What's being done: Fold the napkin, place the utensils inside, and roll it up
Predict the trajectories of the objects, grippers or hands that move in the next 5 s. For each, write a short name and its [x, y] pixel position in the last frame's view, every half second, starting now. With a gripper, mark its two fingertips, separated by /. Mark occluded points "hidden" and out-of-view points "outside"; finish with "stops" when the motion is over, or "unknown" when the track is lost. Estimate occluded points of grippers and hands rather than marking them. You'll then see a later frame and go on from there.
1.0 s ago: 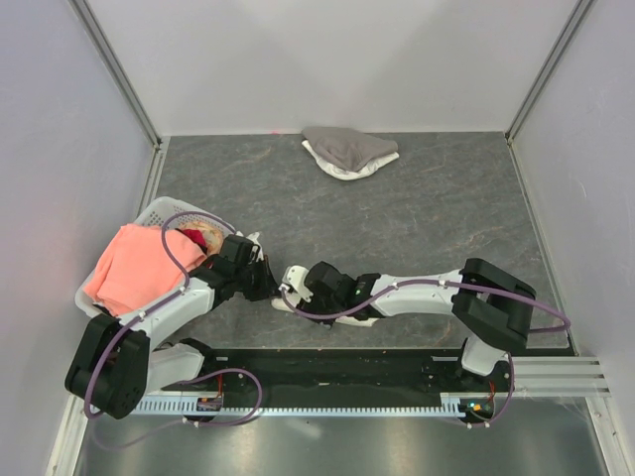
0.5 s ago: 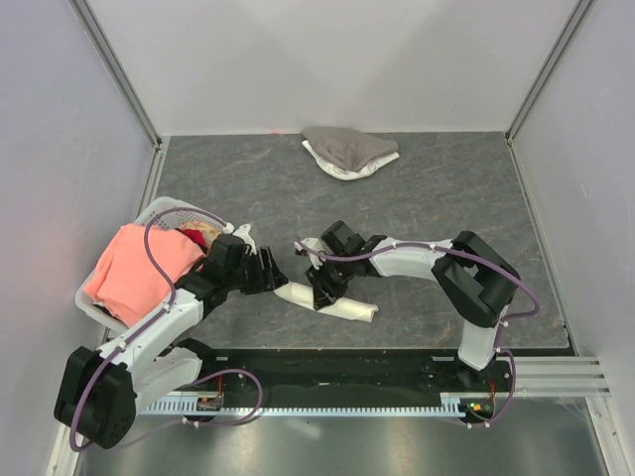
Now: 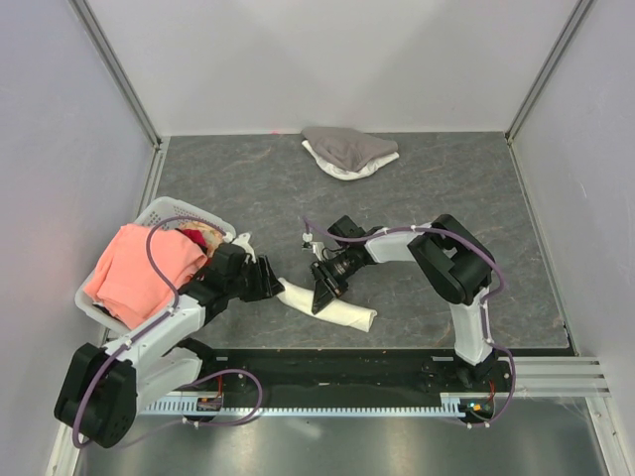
rolled white napkin: [326, 306] [326, 306] [328, 300] [326, 304] [325, 303] [321, 301] [323, 306] [323, 309] [325, 308] [325, 308] [335, 295]
robot's left gripper: [269, 290]/[283, 287] [281, 288]/[283, 287] [284, 287]/[284, 287] [284, 287]/[284, 287] [281, 289]/[286, 288] [268, 281]/[283, 278] [270, 286]/[285, 284] [286, 287]/[286, 287] [288, 285]/[288, 285] [288, 285]/[288, 285] [279, 283]/[296, 279]
robot's right gripper: [314, 312]/[317, 310] [314, 311]/[317, 310] [312, 294]/[325, 281] [313, 313]/[324, 287] [317, 307]/[322, 294] [313, 304]/[316, 299] [314, 307]/[316, 307] [316, 307]/[320, 308] [310, 294]/[324, 276] [315, 312]/[327, 290] [319, 298]/[326, 290]

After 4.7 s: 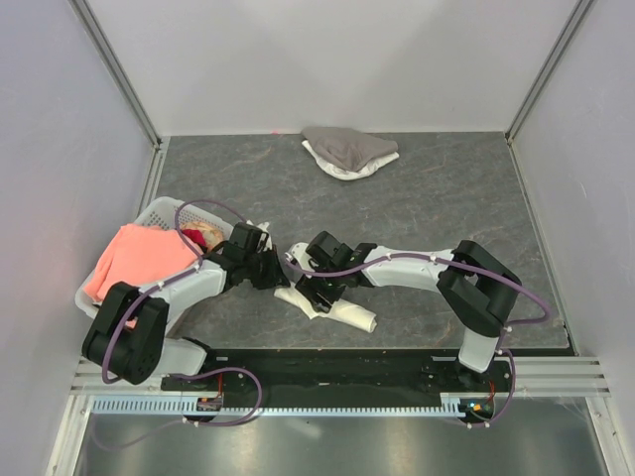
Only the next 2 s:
rolled white napkin: [325, 308] [342, 284] [349, 273] stops
robot's left gripper: [289, 284]/[289, 284] [273, 270]/[294, 266] [261, 250]/[286, 247] [253, 225]/[282, 231] [240, 221]/[271, 231]
robot's right gripper: [316, 309]/[325, 292] [330, 284]/[339, 279] [342, 266]/[357, 261] [347, 234]/[375, 226] [384, 227]/[416, 221]

